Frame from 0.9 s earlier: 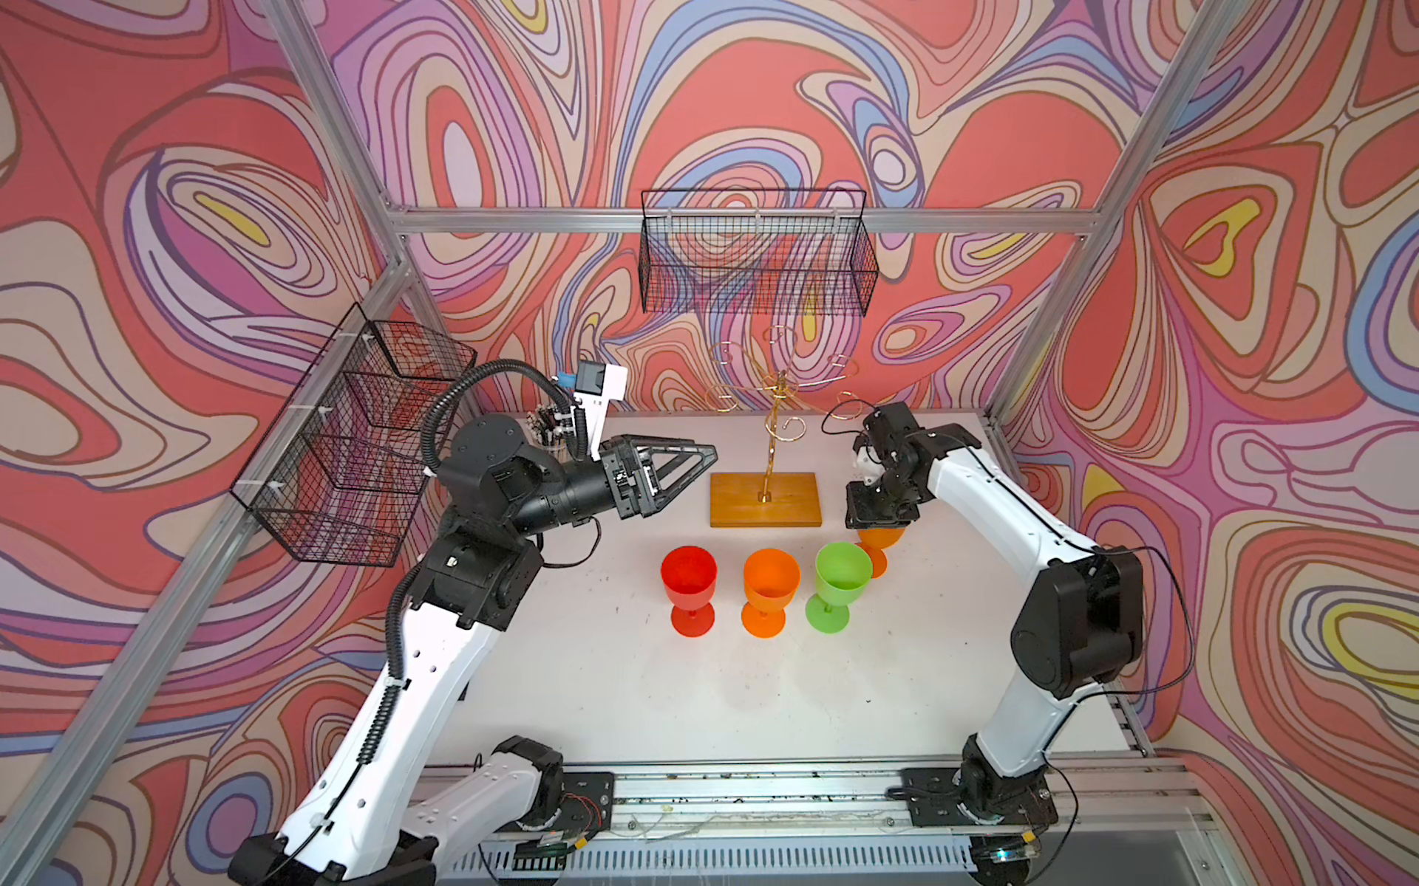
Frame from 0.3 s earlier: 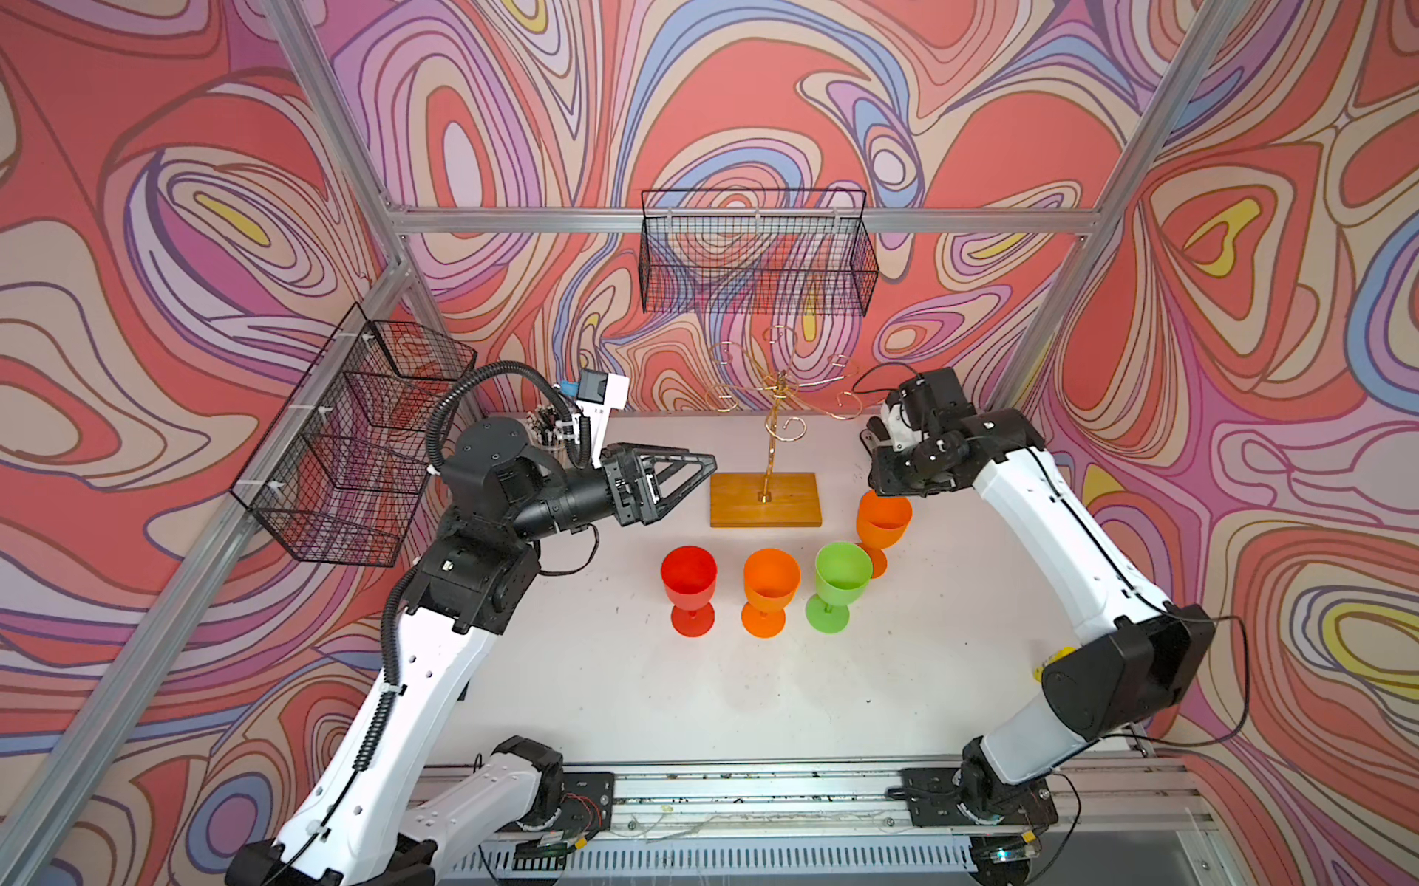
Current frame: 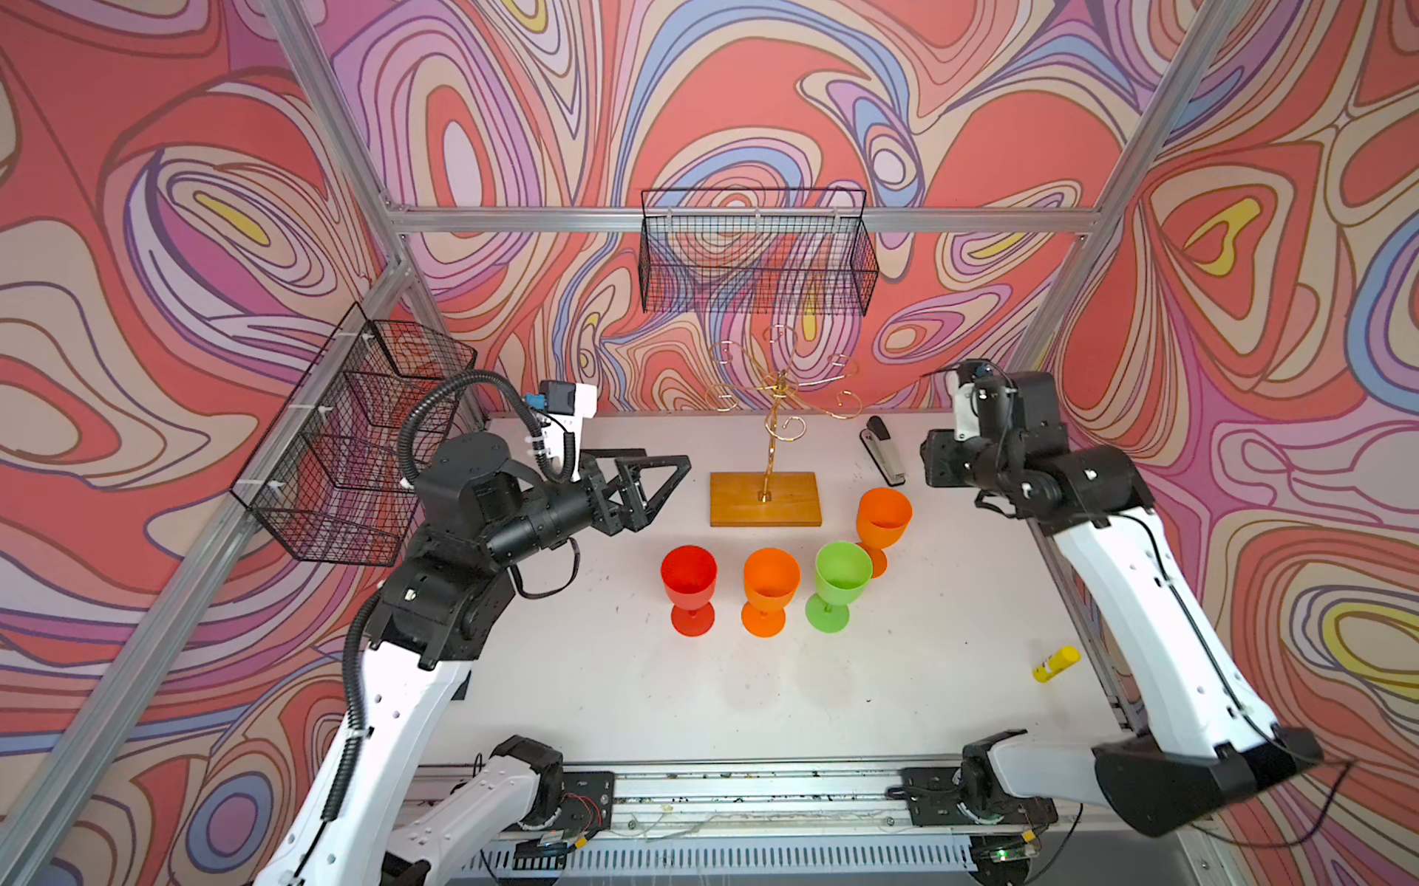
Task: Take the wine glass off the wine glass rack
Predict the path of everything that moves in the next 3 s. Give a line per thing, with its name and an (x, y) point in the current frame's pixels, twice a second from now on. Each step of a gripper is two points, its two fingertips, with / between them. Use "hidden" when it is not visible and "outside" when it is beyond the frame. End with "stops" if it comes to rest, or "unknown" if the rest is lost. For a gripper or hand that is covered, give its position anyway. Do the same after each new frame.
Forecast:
robot's left gripper: (645, 455)/(685, 463) (544, 473)/(607, 472) (517, 522)/(577, 513) (525, 548)/(580, 539) (533, 538)/(588, 532) stops
robot's right gripper: (923, 451)/(951, 451) (950, 458)/(1001, 463) (958, 479)/(1009, 496) (936, 495)/(983, 509) (917, 518)/(966, 531) (904, 515)/(953, 523) (904, 513)/(954, 521)

